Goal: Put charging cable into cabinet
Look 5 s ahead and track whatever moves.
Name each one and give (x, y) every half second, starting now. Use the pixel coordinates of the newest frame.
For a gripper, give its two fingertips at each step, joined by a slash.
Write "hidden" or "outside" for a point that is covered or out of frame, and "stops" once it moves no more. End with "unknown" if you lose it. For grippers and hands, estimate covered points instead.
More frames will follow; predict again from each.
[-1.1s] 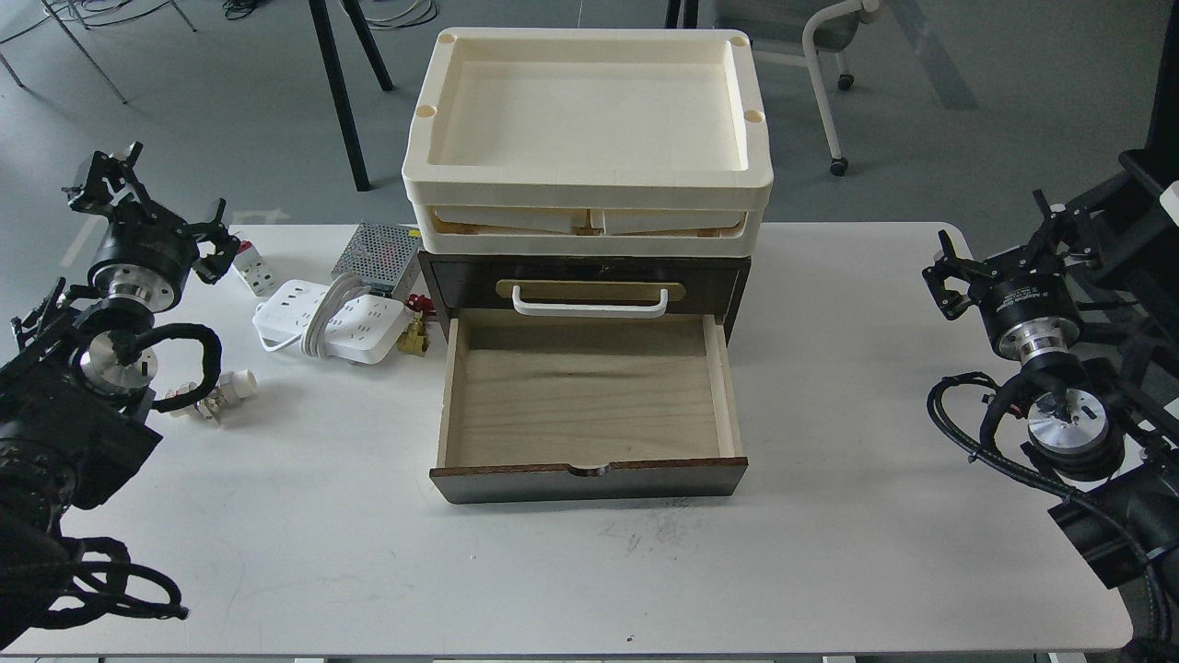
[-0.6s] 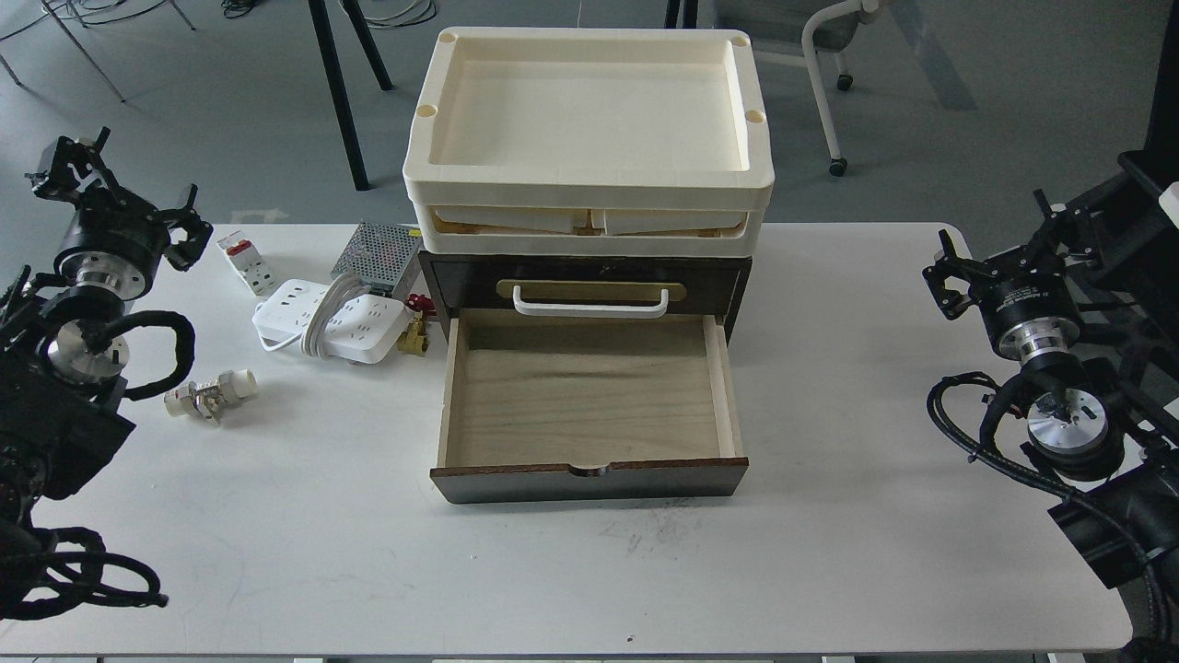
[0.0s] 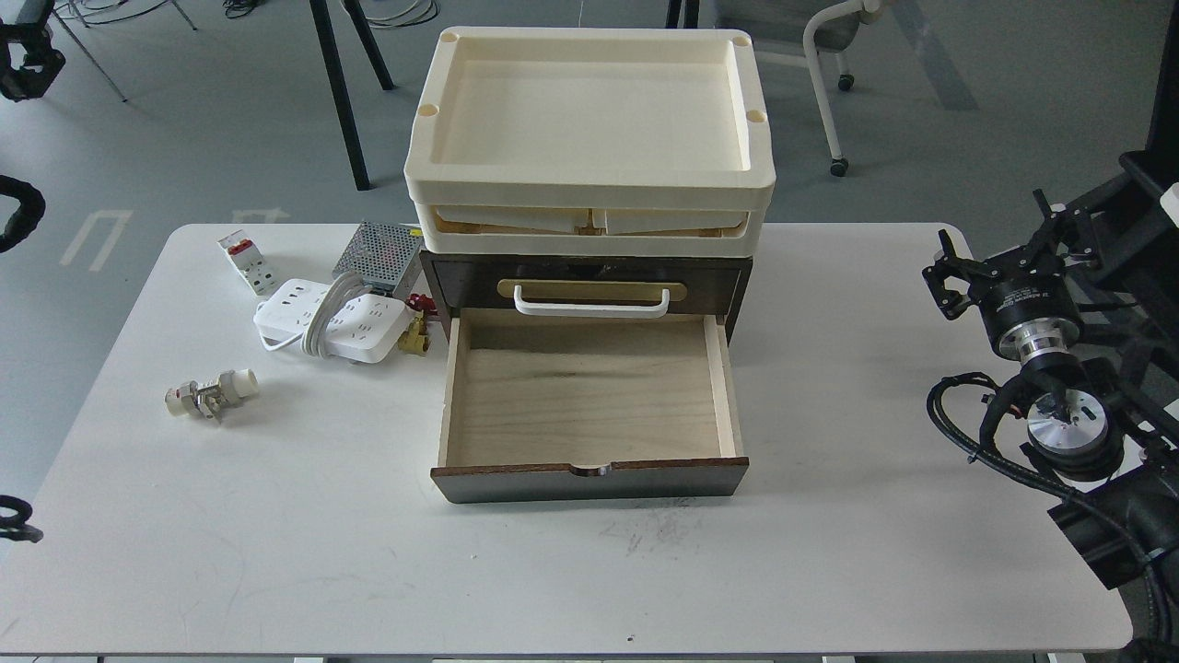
white power strip with coiled cable: (332, 320) (332, 320) (332, 320) (332, 320) (332, 320) (332, 320) (332, 318) (337, 293) (255, 198) hidden hidden
robot's left gripper: outside/(53, 6) outside outside (286, 148)/(225, 161) (350, 284)/(290, 279) (350, 321)/(296, 312) (336, 319)/(315, 314) (333, 294)/(327, 292) (259, 206)/(252, 204) outside outside

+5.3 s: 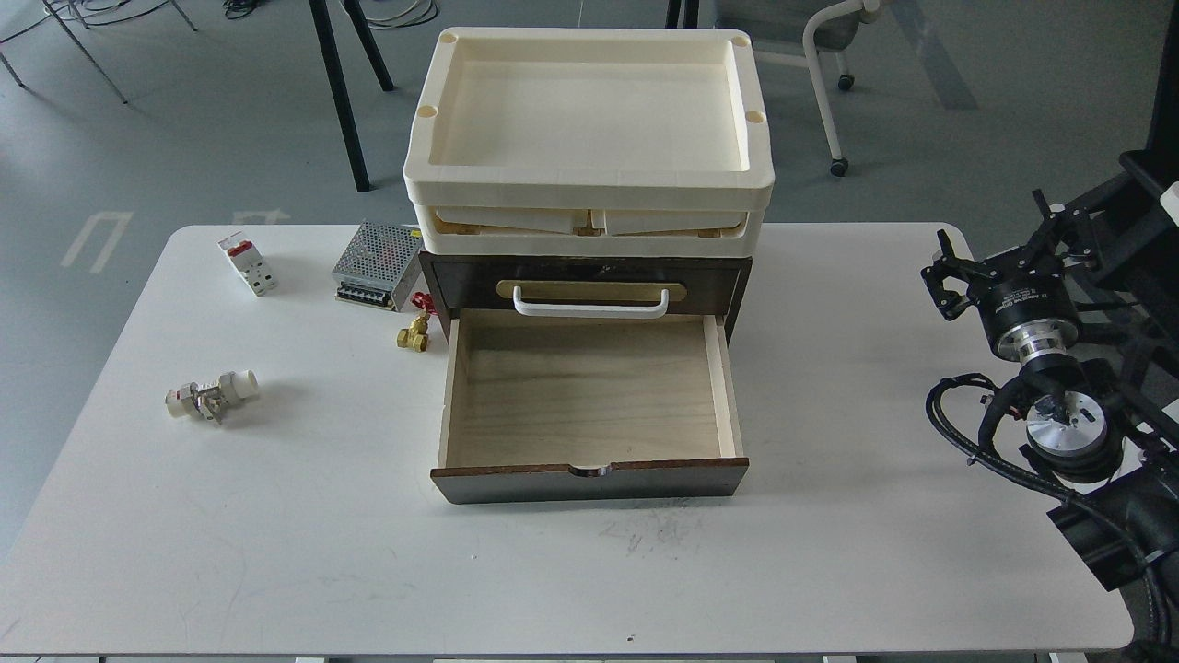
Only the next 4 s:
white power strip with coiled cable: hidden (790, 357) (706, 375) (644, 381) (602, 381) (581, 395) (573, 405) stops
robot's left gripper: outside (814, 211)/(812, 208) (691, 376)/(688, 371) (648, 386)/(646, 381) (604, 370)/(601, 366) (582, 363)/(575, 355) (595, 386)/(557, 347) (742, 115)/(703, 144) outside

